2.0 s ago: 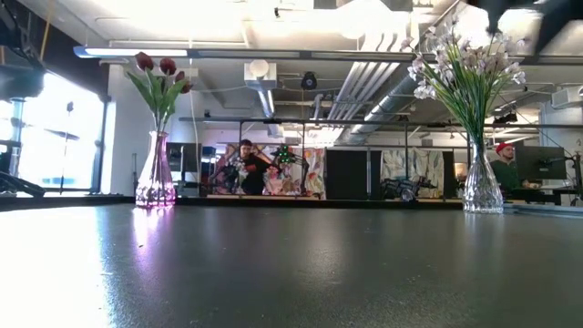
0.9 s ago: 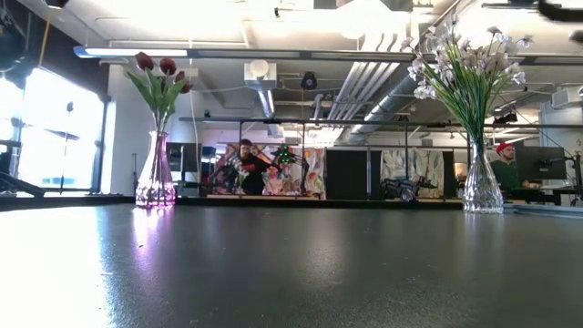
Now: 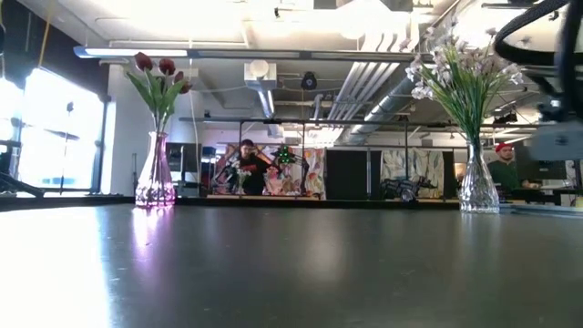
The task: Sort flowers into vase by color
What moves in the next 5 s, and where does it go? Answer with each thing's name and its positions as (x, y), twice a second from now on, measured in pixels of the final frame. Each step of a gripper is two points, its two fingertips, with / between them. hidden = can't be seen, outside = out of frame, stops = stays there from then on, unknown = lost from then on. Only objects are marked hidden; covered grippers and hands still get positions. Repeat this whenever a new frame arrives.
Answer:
yellow tulip: hidden (474, 159) (347, 80) (267, 30) (265, 23) (272, 18) hidden hidden hidden hidden hidden
right gripper: outside (472, 149)/(480, 152) outside outside outside outside (282, 64)/(291, 80) (323, 110)/(334, 121) (330, 119)/(345, 130) (334, 118)/(349, 130) (336, 117)/(351, 129)

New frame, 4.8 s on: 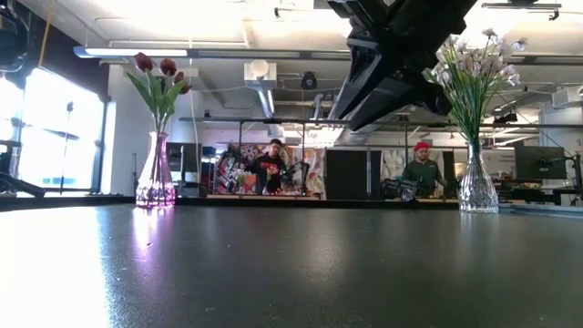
left gripper: outside outside outside outside outside outside (189, 2)/(189, 5) (189, 11)/(190, 14) (190, 26)/(190, 29) (189, 37)/(188, 41) (175, 43)/(174, 48)
right gripper: (336, 118)/(352, 129) (335, 116)/(350, 128) (333, 114)/(348, 126) outside outside outside outside outside outside (448, 26)/(449, 30) (455, 14)/(456, 19)

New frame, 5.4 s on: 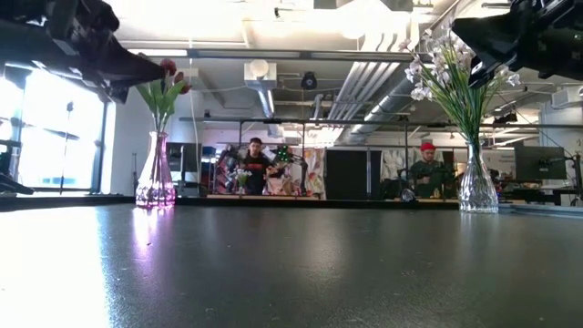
left gripper: (166, 69)/(164, 74) (148, 59)/(146, 64) (136, 62)/(134, 66) (137, 70)/(135, 75) (145, 82)/(143, 86) (148, 89)/(147, 93) stops
right gripper: (452, 24)/(453, 28) (453, 34)/(453, 39) (469, 32)/(469, 37) (475, 39)/(476, 44) (473, 54)/(474, 58) (468, 67)/(469, 71) (464, 76)/(465, 80) stops

